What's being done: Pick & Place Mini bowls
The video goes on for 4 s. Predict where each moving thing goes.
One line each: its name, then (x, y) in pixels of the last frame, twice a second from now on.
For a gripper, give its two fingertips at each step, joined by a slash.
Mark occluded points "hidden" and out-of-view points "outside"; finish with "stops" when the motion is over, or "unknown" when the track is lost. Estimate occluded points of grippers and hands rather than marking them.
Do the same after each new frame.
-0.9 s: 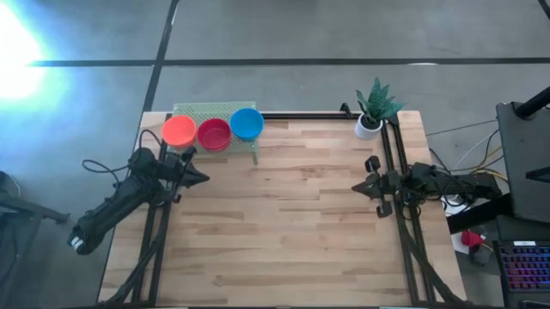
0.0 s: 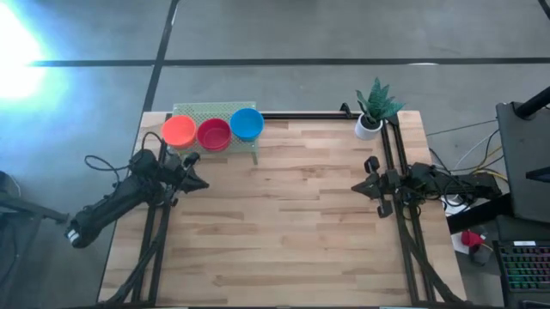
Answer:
robot's left gripper: (210, 186)/(210, 186) (202, 211)/(202, 211) (207, 205)/(207, 205) (214, 191)/(214, 191) stops

